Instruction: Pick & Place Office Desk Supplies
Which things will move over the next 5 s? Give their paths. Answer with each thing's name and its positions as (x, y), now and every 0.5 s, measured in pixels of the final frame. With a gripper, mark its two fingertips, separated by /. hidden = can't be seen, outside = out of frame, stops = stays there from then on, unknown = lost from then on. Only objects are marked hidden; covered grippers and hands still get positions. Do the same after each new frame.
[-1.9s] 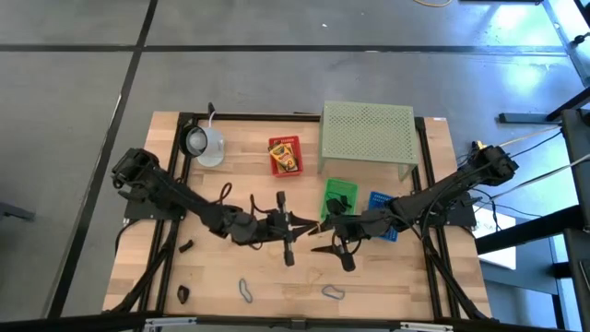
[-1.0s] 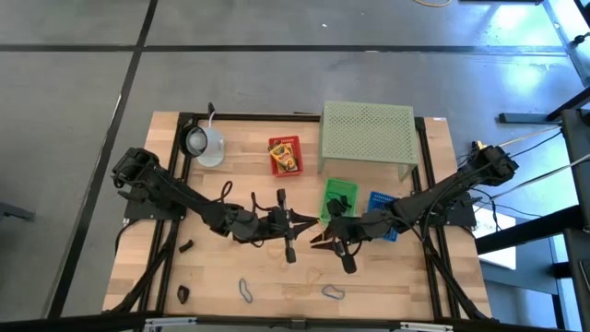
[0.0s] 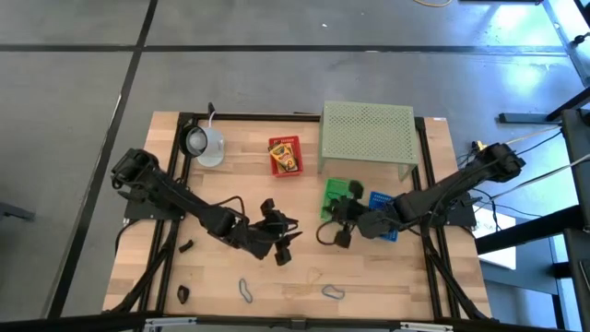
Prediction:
tan rubber band: (327, 216) hidden hidden hidden hidden hidden hidden hidden hidden hidden (336, 198)
tan rubber band: (276, 269) (276, 269) hidden (276, 269) hidden hidden hidden hidden hidden (293, 256) (308, 243)
robot's left gripper: (299, 223)/(302, 233) (297, 226)/(300, 236) (296, 231)/(299, 241) (291, 246)/(293, 256) (246, 262)/(250, 271) (274, 256)/(276, 268) (284, 250)/(287, 263) (285, 253)/(286, 259) (291, 254)/(291, 254) (300, 237)/(300, 237) (311, 240)/(311, 241)
robot's right gripper: (323, 209)/(323, 208) (332, 199)/(332, 199) (331, 208)/(331, 207) (331, 211)/(331, 210) (329, 214)/(333, 207) (328, 215)/(334, 202) (328, 216)/(334, 202) (327, 216)/(334, 202) (327, 210)/(334, 196) (320, 221)/(324, 205) (315, 237)/(315, 218)

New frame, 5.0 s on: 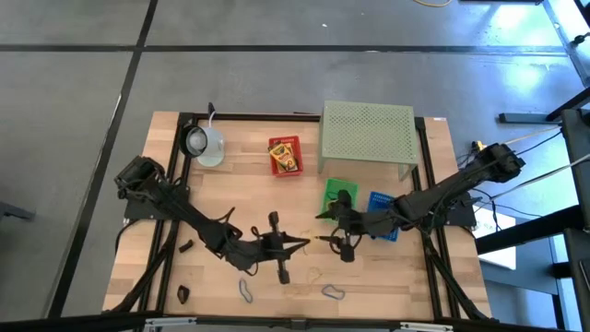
tan rubber band: (308, 243) (312, 239) (313, 237) (314, 234) (315, 233) (317, 231) (318, 228) (319, 228) (321, 231) (322, 228) (326, 216)
robot's left gripper: (311, 240)/(311, 241) (314, 234)/(315, 235) (317, 226)/(317, 227) (317, 225)/(318, 226) (318, 226)/(318, 226) (318, 226)/(318, 227) (318, 226)/(318, 227) (318, 226)/(318, 227) (319, 231)/(319, 232) (312, 222)/(315, 229) (299, 223)/(304, 234)
robot's right gripper: (315, 237)/(315, 218) (312, 250)/(309, 230) (312, 249)/(309, 230) (311, 243)/(310, 237) (310, 239)/(310, 239) (311, 243)/(310, 234) (311, 248)/(309, 230) (311, 245)/(309, 232) (310, 239)/(310, 238) (311, 239)/(311, 239) (326, 214)/(326, 214)

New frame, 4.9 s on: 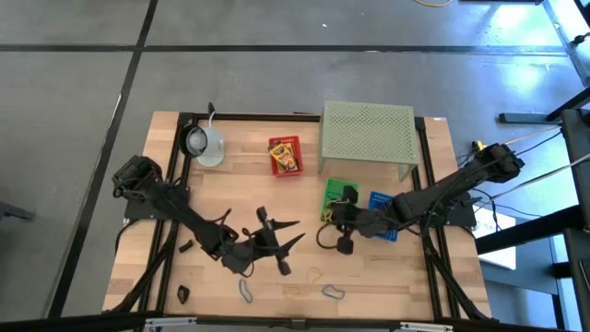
tan rubber band: (326, 216) hidden hidden hidden (335, 204) (335, 204) (335, 204) (335, 204) (335, 204) (335, 204) hidden
black hair tie: (186, 246) (186, 246) (186, 246) hidden hidden hidden hidden hidden hidden hidden (289, 254)
robot's left gripper: (300, 222)/(305, 232) (299, 226)/(303, 236) (297, 230)/(301, 240) (289, 247)/(293, 257) (256, 247)/(260, 255) (189, 249)/(196, 255) (181, 240)/(190, 247) (186, 244)/(191, 248) (196, 250)/(196, 250) (256, 249)/(256, 249) (295, 249)/(295, 249)
robot's right gripper: (321, 219)/(321, 219) (338, 202)/(338, 202) (338, 205)/(339, 204) (336, 206)/(340, 198) (335, 207)/(341, 196) (334, 207)/(340, 196) (334, 207)/(340, 196) (334, 207)/(340, 196) (333, 207)/(340, 196) (329, 208)/(336, 197) (317, 232)/(317, 218)

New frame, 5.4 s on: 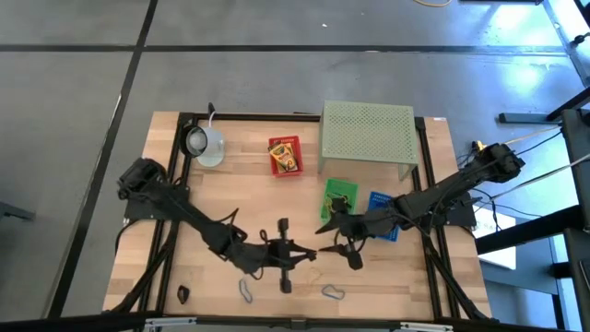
black hair tie: (312, 255) (319, 240) (321, 235) (322, 232) (323, 231) (324, 231) (325, 229) hidden hidden hidden hidden
robot's left gripper: (317, 252)/(317, 252) (325, 236)/(325, 236) (326, 231)/(326, 232) (328, 226)/(328, 227) (327, 226)/(328, 227) (327, 226)/(327, 227) (320, 223)/(323, 233) (317, 232)/(319, 243) (311, 236)/(314, 247) (304, 247)/(306, 257) (279, 272)/(281, 282)
robot's right gripper: (319, 250)/(316, 234) (319, 251)/(315, 234) (318, 249)/(315, 233) (318, 248)/(315, 231) (315, 238)/(315, 230) (315, 235)/(315, 234) (320, 231)/(320, 231) (337, 207)/(337, 206) (342, 209)/(343, 208) (335, 209)/(336, 208) (334, 211)/(337, 206)

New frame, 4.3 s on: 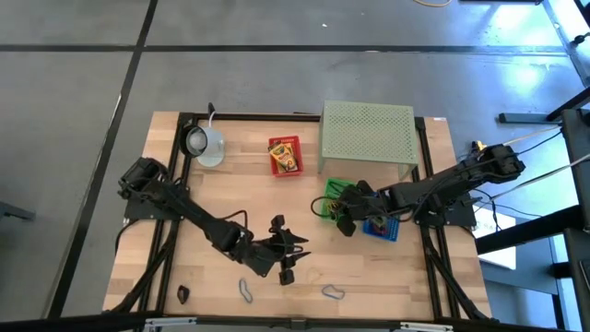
gray hair tie: (245, 290) hidden hidden (245, 290) (245, 290) (245, 291) (245, 291) (249, 289) (269, 279) (294, 268) (306, 256)
robot's left gripper: (309, 242)/(310, 252) (290, 258)/(292, 269) (268, 284)/(270, 294) (248, 291)/(249, 304) (243, 279)/(243, 292) (241, 274)/(241, 287) (246, 275)/(246, 284) (250, 282)/(250, 282) (269, 272)/(269, 272) (298, 251)/(298, 251) (309, 245)/(309, 245)
robot's right gripper: (336, 209)/(336, 208) (334, 210)/(336, 206) (333, 208)/(338, 200) (332, 209)/(338, 199) (331, 209)/(337, 199) (331, 209)/(337, 199) (331, 209)/(337, 199) (330, 209)/(336, 199) (328, 209)/(334, 199) (322, 214)/(326, 202) (322, 250)/(317, 235)

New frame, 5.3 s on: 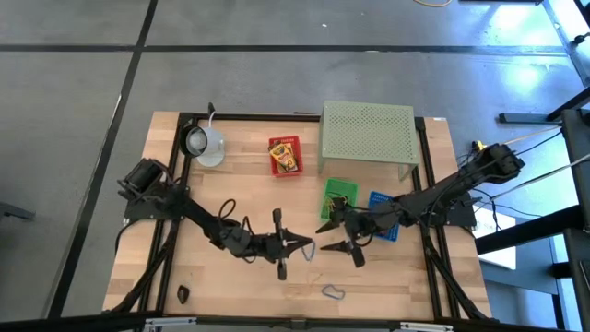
gray hair tie: (309, 250) (311, 241) (310, 236) (306, 237) (308, 240) (311, 240) (313, 237) (313, 236) (314, 235) hidden hidden
robot's left gripper: (312, 241)/(312, 241) (316, 228)/(316, 228) (316, 229)/(316, 229) (309, 228)/(309, 228) (308, 234)/(308, 234) (314, 230)/(314, 230) (314, 228)/(314, 228) (314, 229)/(314, 229) (312, 222)/(314, 230) (294, 209)/(301, 218) (304, 215)/(309, 225)
robot's right gripper: (320, 249)/(316, 233) (315, 257)/(310, 241) (310, 260)/(305, 245) (312, 262)/(306, 247) (317, 260)/(312, 245) (313, 255)/(309, 240) (311, 248)/(309, 236) (310, 242)/(310, 241) (311, 236)/(311, 236) (332, 206)/(332, 206) (340, 211)/(340, 211)

